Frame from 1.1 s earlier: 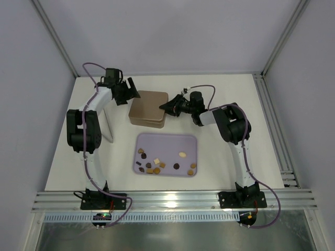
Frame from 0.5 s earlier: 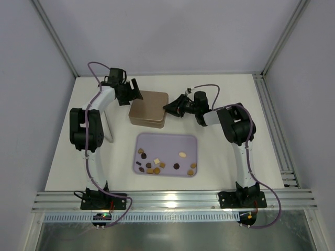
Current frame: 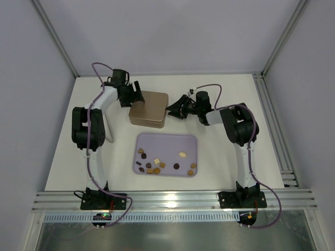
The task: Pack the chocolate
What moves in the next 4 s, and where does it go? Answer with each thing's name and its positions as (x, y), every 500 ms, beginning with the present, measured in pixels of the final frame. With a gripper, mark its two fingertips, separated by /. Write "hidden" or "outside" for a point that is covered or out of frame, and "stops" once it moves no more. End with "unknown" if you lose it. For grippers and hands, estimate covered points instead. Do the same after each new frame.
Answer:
gold square tin with lid: (149, 109) (149, 109) (149, 109) (150, 109) (155, 110) (159, 111) stops
robot's left gripper: (133, 106)/(144, 102) (133, 106)/(145, 102) (134, 106)/(145, 102) (134, 106)/(145, 101) (142, 109)/(153, 104) (143, 111)/(155, 106) (133, 103)/(146, 97) (119, 105)/(135, 101) (116, 119)/(133, 117)
robot's right gripper: (166, 110)/(168, 114) (164, 108)/(169, 114) (161, 113)/(166, 117) (162, 113)/(165, 116) (172, 109)/(175, 112) (174, 109)/(178, 112) (179, 98)/(186, 102) (199, 95)/(211, 98) (213, 110)/(228, 113)

